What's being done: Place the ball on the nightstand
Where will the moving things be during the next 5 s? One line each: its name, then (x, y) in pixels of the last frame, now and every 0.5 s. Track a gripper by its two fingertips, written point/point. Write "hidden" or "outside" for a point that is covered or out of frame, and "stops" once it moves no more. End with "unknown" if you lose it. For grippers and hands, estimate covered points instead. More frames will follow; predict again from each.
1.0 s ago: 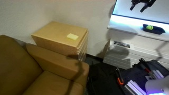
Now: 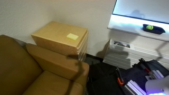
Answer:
yellow-green tennis ball: (149, 28) (149, 28) (149, 28) (149, 28) (149, 28) (149, 28) (149, 28) (150, 28) (151, 28) (153, 23) (158, 11)
gripper: outside outside outside/(167, 16) outside/(168, 9) outside/(164, 12) (160, 25)/(153, 20) (157, 28)/(150, 23) (155, 29)/(148, 25) (152, 31)/(148, 27) (154, 28)/(150, 25) (158, 14)/(156, 10)

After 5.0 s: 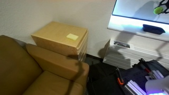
yellow-green tennis ball: (158, 11) (147, 9) (140, 10) (118, 6) (102, 0) (95, 2) (89, 12) (86, 20) (85, 22) (81, 26) (80, 28)
gripper: (158, 14)/(156, 10) (146, 14)/(143, 8) (142, 15)/(139, 10) (118, 10)/(115, 5) (99, 3)/outside (97, 3)/outside (88, 19)/(82, 18) (87, 19)/(81, 19) (88, 25)/(83, 26) (83, 27)/(78, 28) (83, 28)/(78, 29)

